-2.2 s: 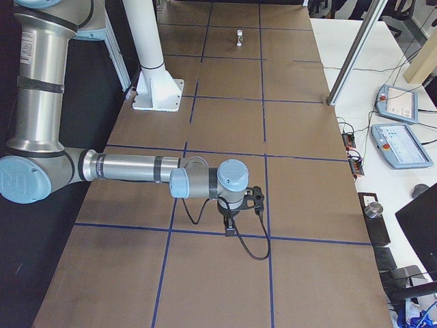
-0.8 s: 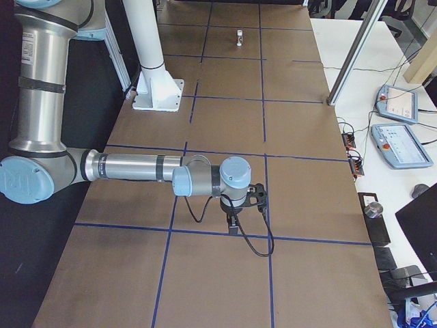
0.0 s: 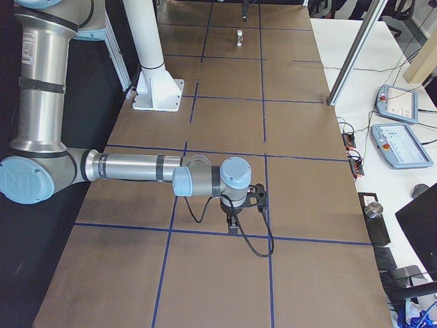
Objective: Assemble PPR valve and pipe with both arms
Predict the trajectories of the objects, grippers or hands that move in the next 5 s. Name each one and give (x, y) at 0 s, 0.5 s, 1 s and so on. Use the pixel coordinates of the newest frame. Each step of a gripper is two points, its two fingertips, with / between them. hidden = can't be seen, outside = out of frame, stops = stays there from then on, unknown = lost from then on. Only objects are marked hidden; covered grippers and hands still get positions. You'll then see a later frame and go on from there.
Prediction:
white PPR valve: (240, 38) (240, 38) (240, 38) (240, 38) (240, 38) (240, 45) (240, 52) (240, 59) (238, 71) (236, 84) (235, 92)
robot's left gripper: (246, 17)/(244, 23) (243, 27)/(242, 33) (241, 28)/(240, 34) (240, 30)/(239, 36) (240, 32)/(239, 36) (240, 33)/(239, 35) (246, 35)/(246, 37) (241, 55)/(241, 57) (239, 79)/(239, 82) (236, 85)/(236, 89) (236, 86)/(236, 89)

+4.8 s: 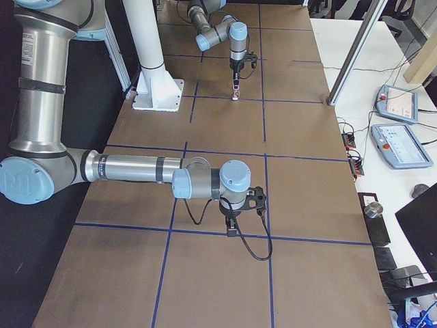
robot's left gripper: (236, 86)/(236, 89) (236, 85)/(236, 89) (239, 68)/(239, 77) (245, 41)/(242, 49) (252, 14)/(248, 21) outside/(244, 0) outside stops
robot's right gripper: (228, 208)/(230, 231) (228, 208)/(230, 231) (229, 208)/(231, 232) (231, 206)/(234, 229) (235, 198)/(239, 221) (239, 191)/(243, 213) (241, 174)/(244, 195) (236, 171)/(238, 189) (231, 174)/(234, 191) (233, 177)/(235, 188) (234, 178)/(235, 183)

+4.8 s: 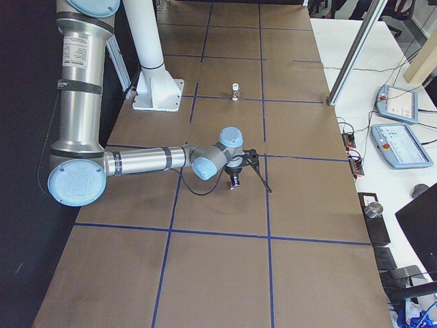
small metal pipe fitting: (232, 185) (235, 174) (244, 143) (252, 111) (250, 92) (242, 81) (237, 79) stops
robot's right gripper: (234, 180)/(235, 185) (237, 167)/(239, 172) (250, 136)/(252, 140) (257, 104)/(259, 108) (251, 85)/(253, 89) (243, 76)/(244, 79) (237, 74)/(238, 77) stops

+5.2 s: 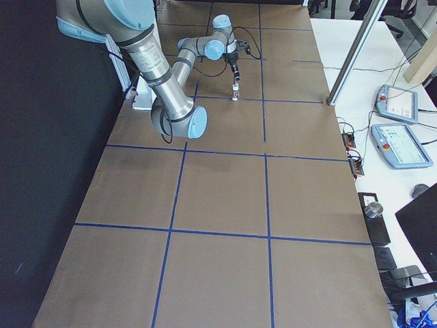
robot's right gripper: (237, 77)/(238, 80) (237, 78)/(238, 80) (236, 79)/(237, 82) (235, 79)/(236, 82) (235, 80)/(236, 83) (235, 80)/(236, 83) (235, 81)/(236, 83) (235, 80)/(236, 83) (235, 77)/(237, 84) (240, 74)/(243, 84) (261, 89)/(266, 101)

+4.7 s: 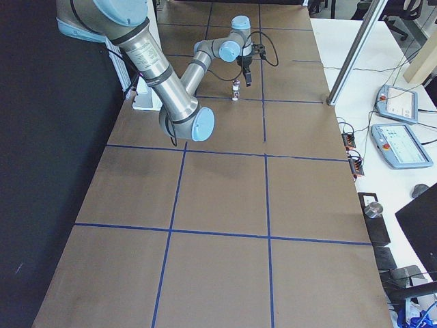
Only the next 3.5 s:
robot's right gripper: (245, 76)/(249, 87) (270, 102)/(276, 114) (284, 153)/(293, 170) (272, 202)/(281, 225) (243, 225)/(247, 250) (239, 218)/(243, 243) stops

